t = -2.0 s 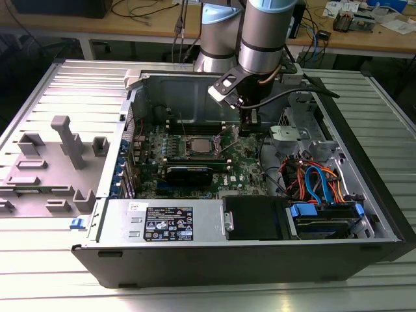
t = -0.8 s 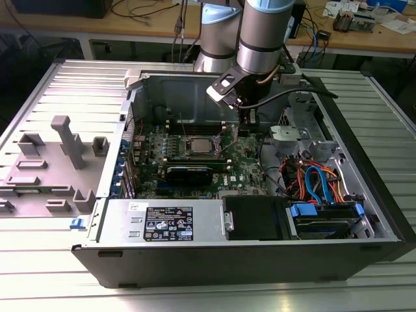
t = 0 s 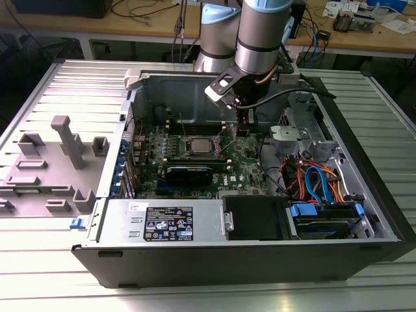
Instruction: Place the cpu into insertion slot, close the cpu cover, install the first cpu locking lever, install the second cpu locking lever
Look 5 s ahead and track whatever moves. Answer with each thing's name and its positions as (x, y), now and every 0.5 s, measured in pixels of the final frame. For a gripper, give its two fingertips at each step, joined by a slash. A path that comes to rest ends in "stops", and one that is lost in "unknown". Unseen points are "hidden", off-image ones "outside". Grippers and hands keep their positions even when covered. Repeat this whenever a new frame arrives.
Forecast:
metal CPU socket cover: (226, 139) (225, 139) (224, 138) (223, 137) (222, 137) (221, 136) stops
gripper: (241, 135)/(240, 135) (240, 135)/(240, 135) (239, 135)/(238, 135) (235, 135)/(235, 135) (233, 135)/(233, 135) (230, 135)/(230, 135) (229, 135)/(229, 135) stops

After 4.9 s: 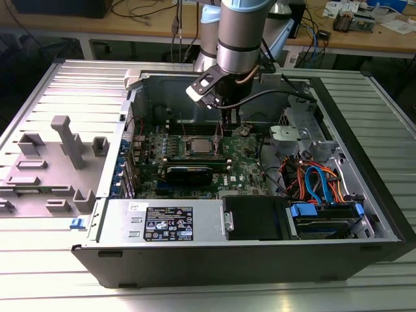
metal CPU socket cover: (218, 135) (218, 135) (218, 135) (210, 140) (202, 145) stops
gripper: (226, 135)/(226, 135) (226, 135)/(226, 135) (225, 135)/(225, 135) (222, 136)/(222, 136) (220, 138)/(220, 138) (216, 139)/(216, 139) (208, 139)/(208, 139) (205, 140)/(205, 139) stops

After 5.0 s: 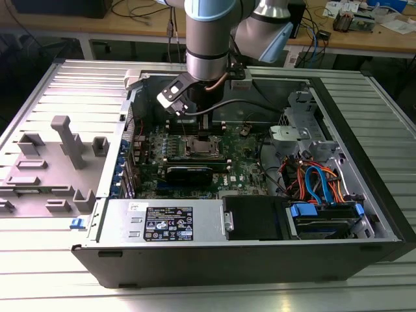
gripper: (203, 140)/(203, 140) (197, 140)/(197, 140) (196, 141)/(196, 141) (193, 143)/(193, 143) (192, 145)/(192, 144) (192, 146)/(192, 146) (192, 143)/(192, 143) (196, 144)/(195, 143) (203, 144)/(203, 143) stops

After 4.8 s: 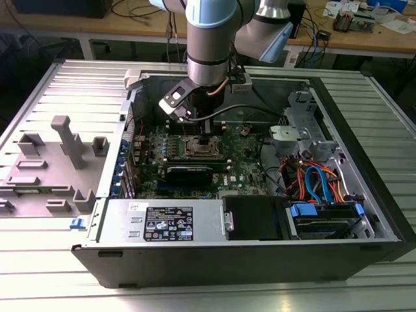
gripper: (204, 144)/(204, 143) (204, 144)/(204, 143) (204, 144)/(204, 143) (204, 142)/(204, 142) (204, 139)/(204, 139) (204, 138)/(204, 138) (204, 138)/(204, 138) (204, 138)/(204, 138) (204, 138)/(204, 138) (204, 138)/(204, 138) (204, 134)/(204, 134)

